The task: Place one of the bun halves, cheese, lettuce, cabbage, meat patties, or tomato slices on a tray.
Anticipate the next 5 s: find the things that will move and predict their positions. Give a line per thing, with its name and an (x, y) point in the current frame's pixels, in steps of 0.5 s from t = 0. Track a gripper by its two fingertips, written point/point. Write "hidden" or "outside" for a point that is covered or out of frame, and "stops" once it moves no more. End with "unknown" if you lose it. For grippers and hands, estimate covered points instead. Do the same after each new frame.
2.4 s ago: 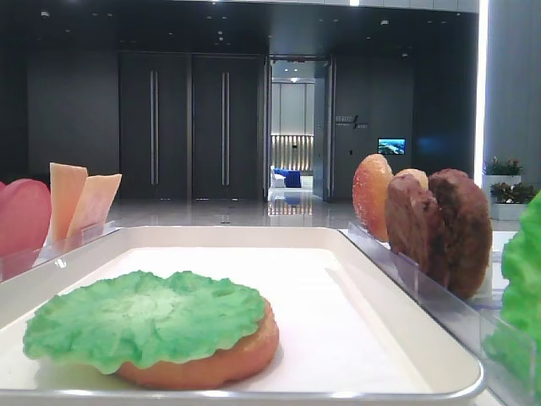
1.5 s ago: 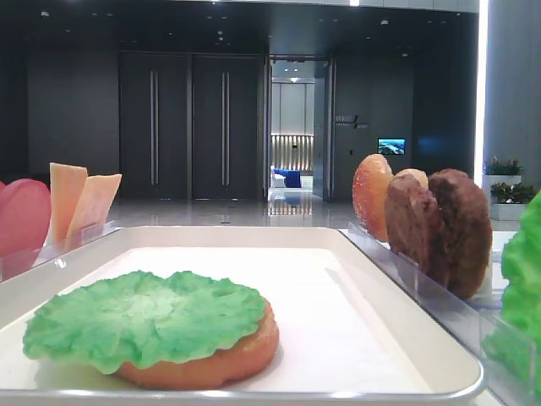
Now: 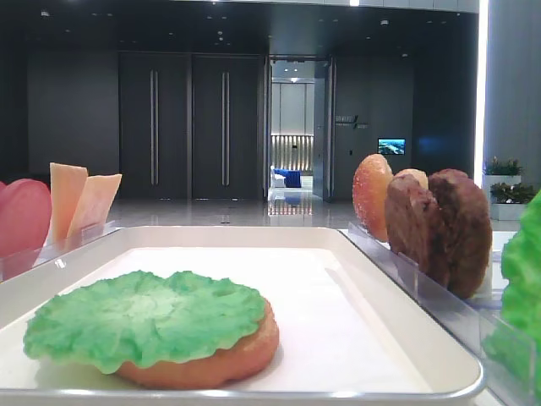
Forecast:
robot's left gripper: outside outside outside outside outside outside outside/(4, 109) outside/(42, 146) outside/(58, 172) outside/(78, 172) (11, 169)/(92, 170)

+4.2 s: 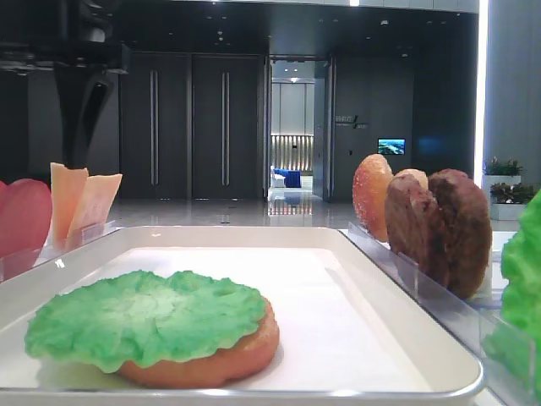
red tomato slice: (19, 230) (19, 230) (19, 230) (19, 230) (19, 230) (19, 230) (22, 224) (28, 212) (38, 195) (62, 151) (57, 135)
robot's left gripper: outside/(68, 173) (0, 168)/(84, 171) (9, 182)/(91, 184) outside/(79, 203) outside/(60, 213) (2, 215)/(36, 220) (12, 216)/(19, 217) (12, 196)/(19, 197) (37, 184)/(43, 184) (64, 124)/(71, 124) (28, 81)/(35, 80)

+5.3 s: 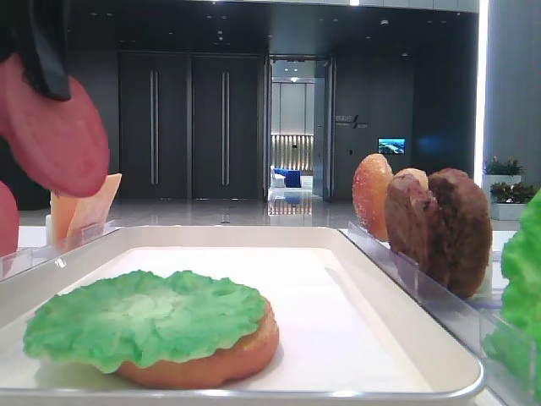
red tomato slice: (54, 126) (113, 158) (159, 181) (159, 198) (158, 215) (159, 232) (160, 250) (154, 263) (148, 275) (144, 279) (140, 282)
robot's left gripper: (42, 103)/(50, 100) (107, 140)/(115, 135) (156, 162)/(163, 155) (151, 177)/(157, 170) (155, 188)/(162, 180) (154, 209)/(161, 202) (154, 227)/(161, 220) (160, 246)/(171, 234) (131, 275)/(199, 207) (113, 289)/(200, 204) (87, 284)/(181, 205)

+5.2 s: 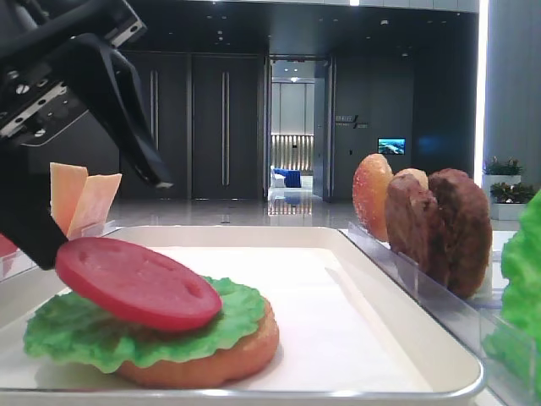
red tomato slice: (139, 283) (133, 294) (127, 304) stops
robot's left gripper: (74, 271)/(169, 198) (60, 219)/(153, 157) outside/(83, 104) outside/(8, 78) outside outside outside outside outside outside outside

